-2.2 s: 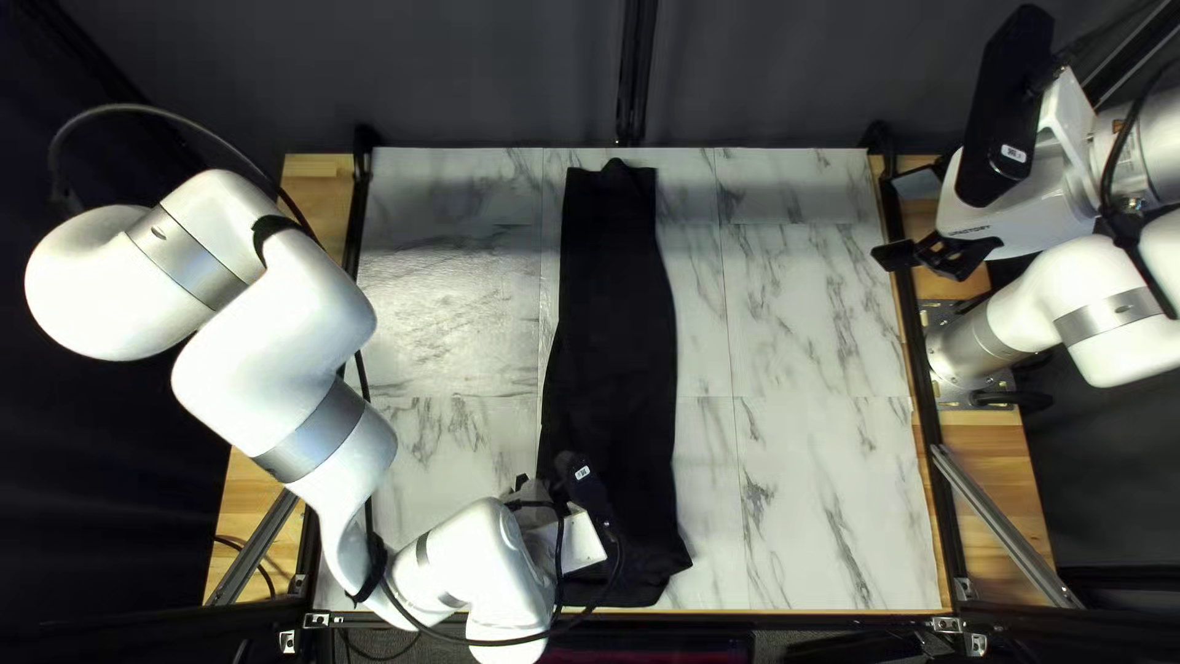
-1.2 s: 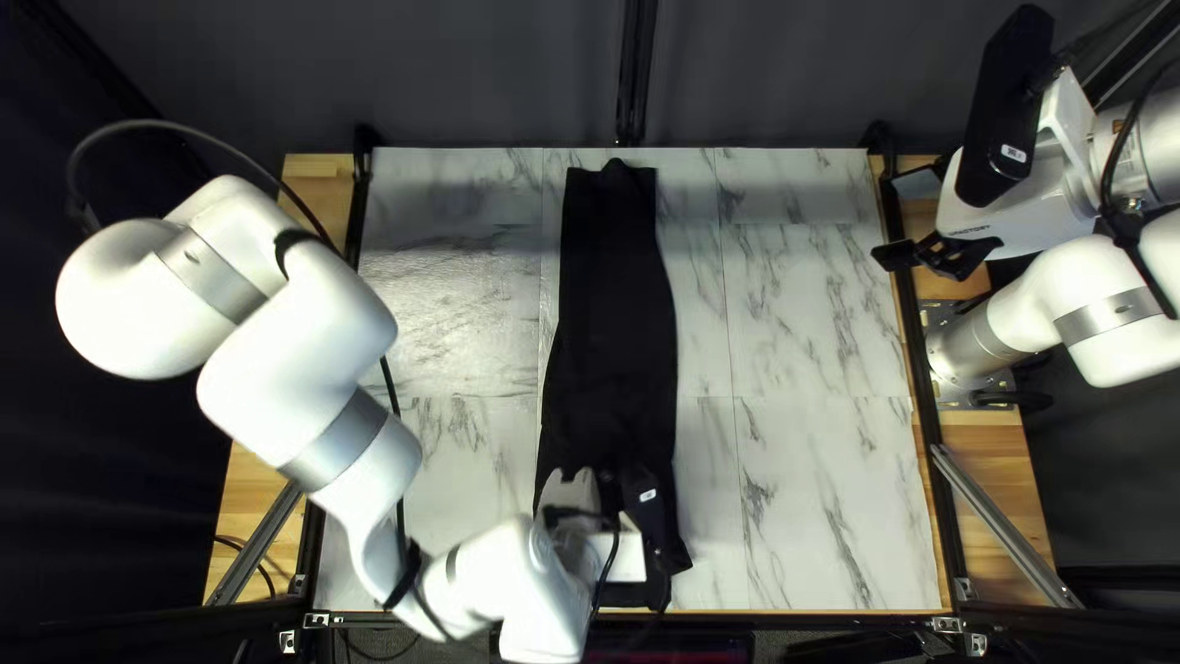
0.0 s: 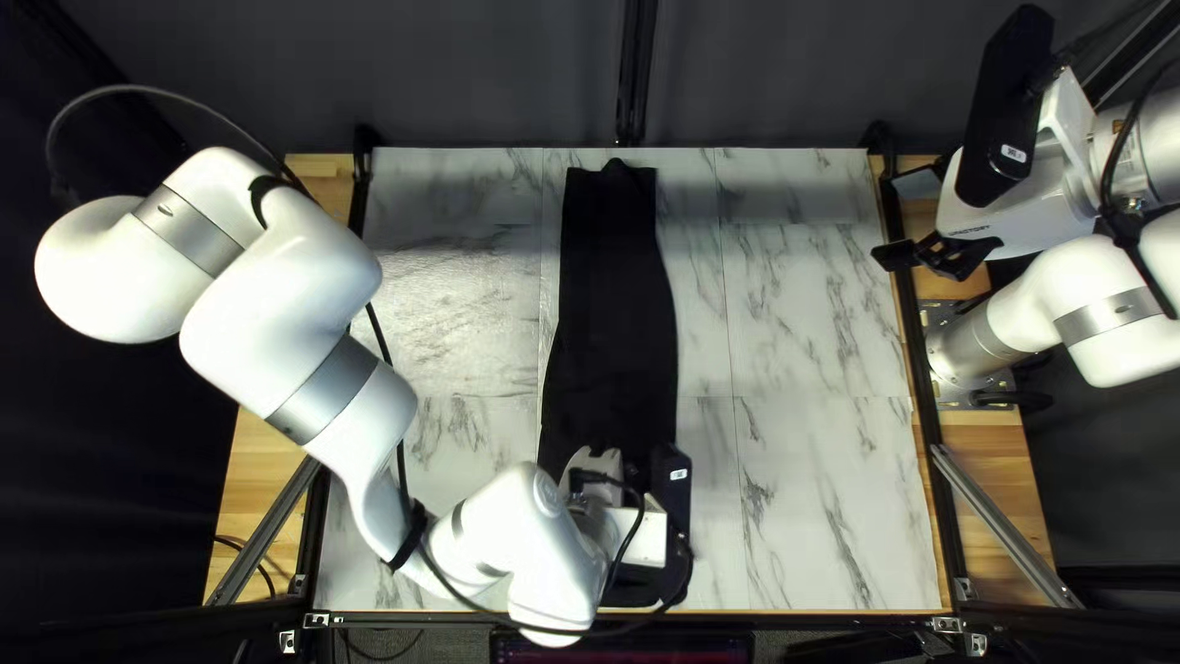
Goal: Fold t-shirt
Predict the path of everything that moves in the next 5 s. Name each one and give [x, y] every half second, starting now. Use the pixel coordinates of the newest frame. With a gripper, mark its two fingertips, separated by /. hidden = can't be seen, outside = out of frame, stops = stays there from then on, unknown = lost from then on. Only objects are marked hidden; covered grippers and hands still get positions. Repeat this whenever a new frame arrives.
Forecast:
left gripper: [601, 489]/[596, 539] [643, 503]/[639, 518] [606, 460]/[601, 516] [596, 451]/[582, 517] [610, 451]/[580, 514] [609, 460]/[577, 520] [612, 459]/[575, 515] [609, 466]/[578, 509] [606, 477]/[588, 500] [611, 471]/[603, 481] [623, 438]/[614, 449]

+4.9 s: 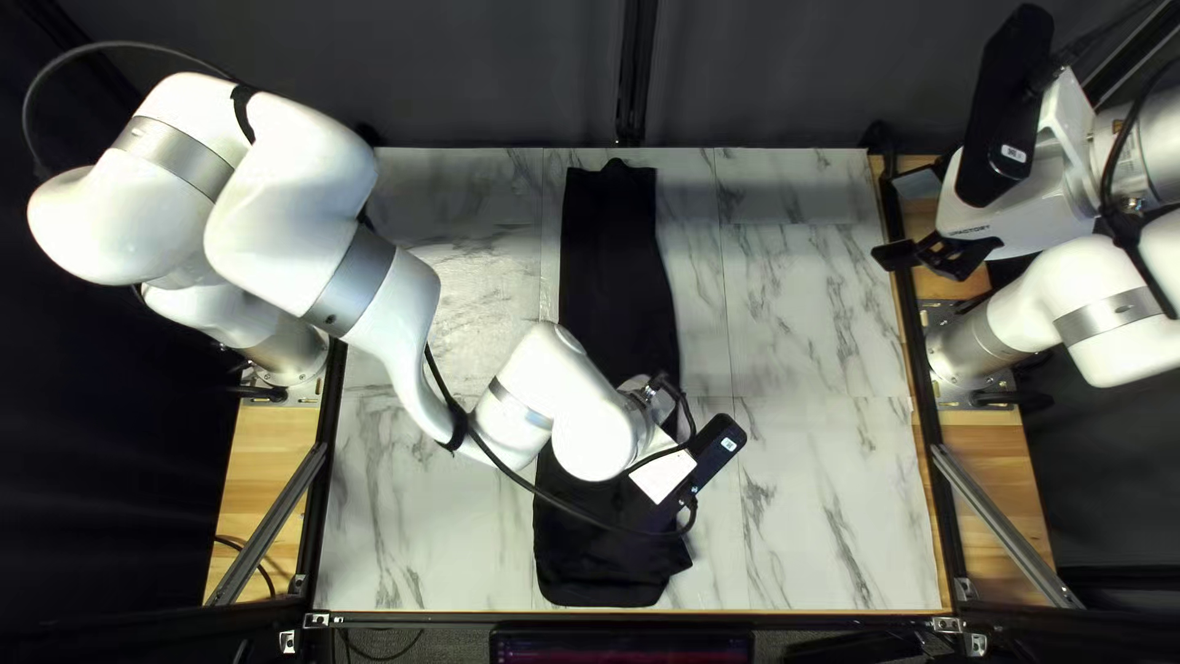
left gripper: [634, 433]/[625, 444] [588, 451]/[581, 460] [590, 430]/[582, 441] [592, 410]/[584, 421] [639, 428]/[611, 468] [660, 470]/[622, 527] [669, 480]/[633, 532] [658, 490]/[629, 532] [634, 508]/[615, 535] [609, 524]/[599, 538] [594, 478]/[562, 524]

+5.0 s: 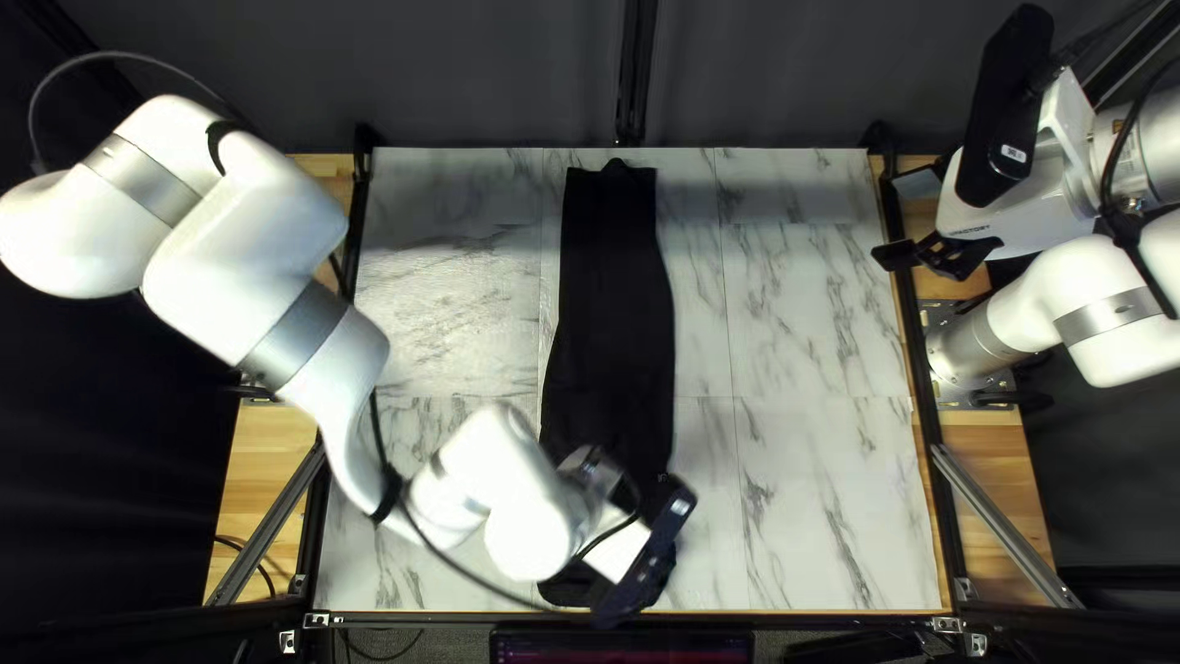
left gripper: [590, 480]/[559, 526] [640, 458]/[601, 510] [656, 451]/[613, 505] [648, 457]/[609, 503] [631, 483]/[621, 492] [653, 475]/[645, 484] [681, 453]/[665, 473] [663, 460]/[625, 509] [662, 468]/[624, 517] [679, 451]/[643, 496] [696, 434]/[662, 474]

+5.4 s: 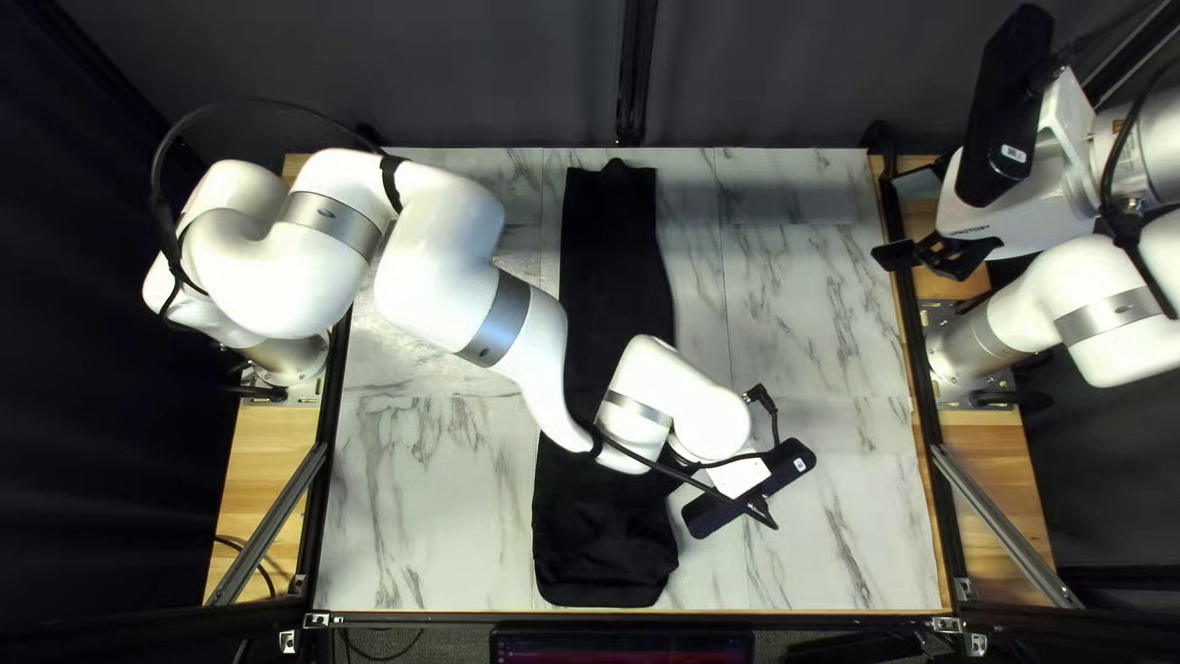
left gripper: [710, 421]/[677, 457] [684, 430]/[647, 476] [665, 434]/[625, 490] [687, 407]/[646, 461] [678, 387]/[639, 442] [654, 357]/[624, 433] [645, 349]/[623, 431] [636, 362]/[622, 421] [628, 378]/[620, 408] [606, 389]/[603, 401] [578, 390]/[576, 401]

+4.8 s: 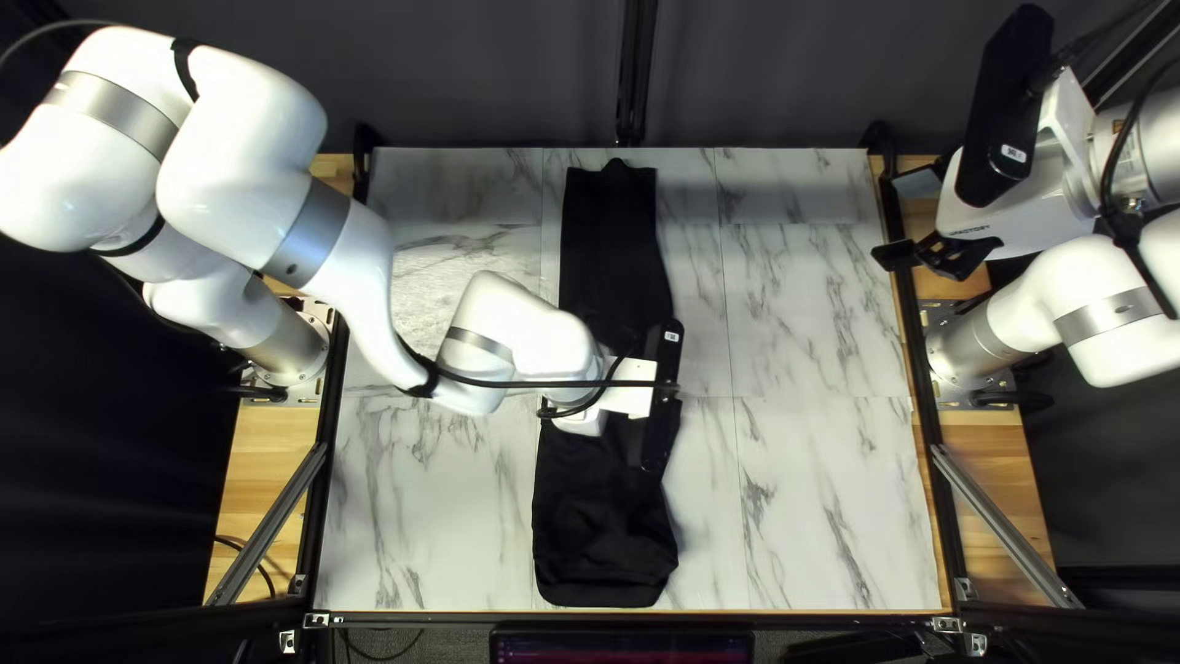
left gripper: [583, 391]/[581, 402] [570, 389]/[568, 400] [590, 371]/[586, 395] [631, 360]/[613, 435] [647, 358]/[625, 435] [641, 355]/[618, 433] [617, 350]/[594, 428] [570, 295]/[548, 377] [550, 227]/[531, 312] [553, 203]/[538, 285] [556, 179]/[545, 257]

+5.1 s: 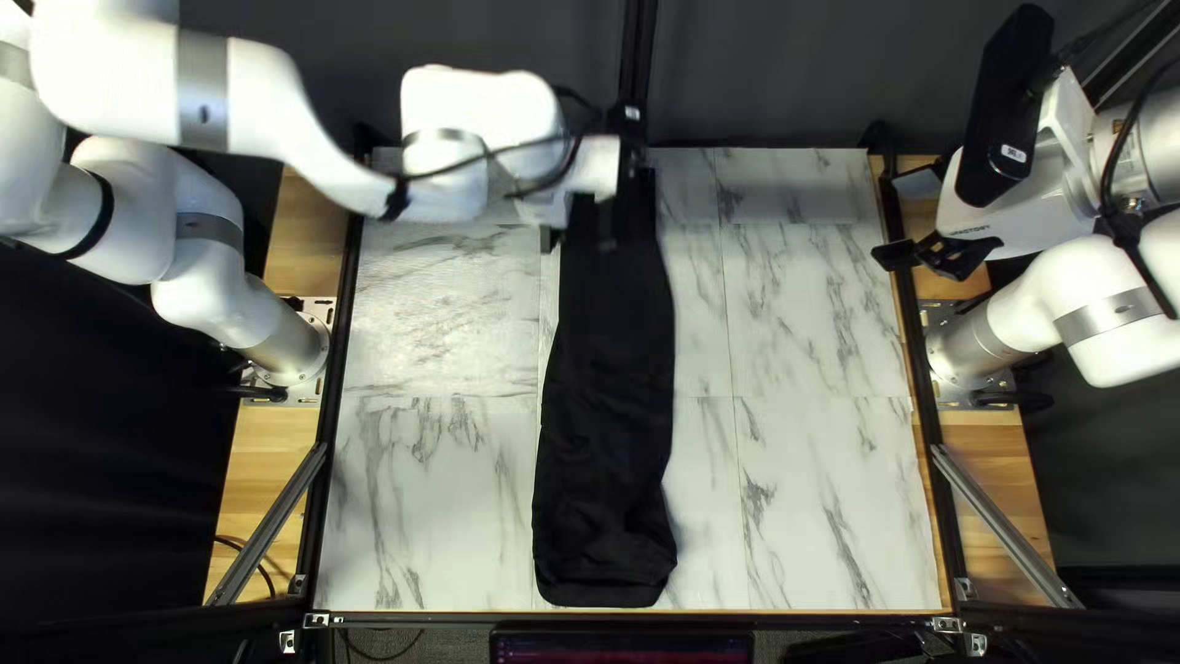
black t-shirt: [607, 395] [607, 395] [607, 395] [607, 395] [607, 395] [607, 395] [607, 395] [607, 396] [607, 403] [606, 417] [605, 434]
left gripper: [557, 175]/[546, 253] [568, 147]/[565, 215] [581, 149]/[579, 216] [587, 152]/[585, 213] [593, 155]/[591, 211] [597, 158]/[596, 209] [597, 170]/[596, 208] [597, 188]/[596, 200] [593, 204]/[591, 215] [586, 241]/[585, 252] [592, 283]/[590, 295]

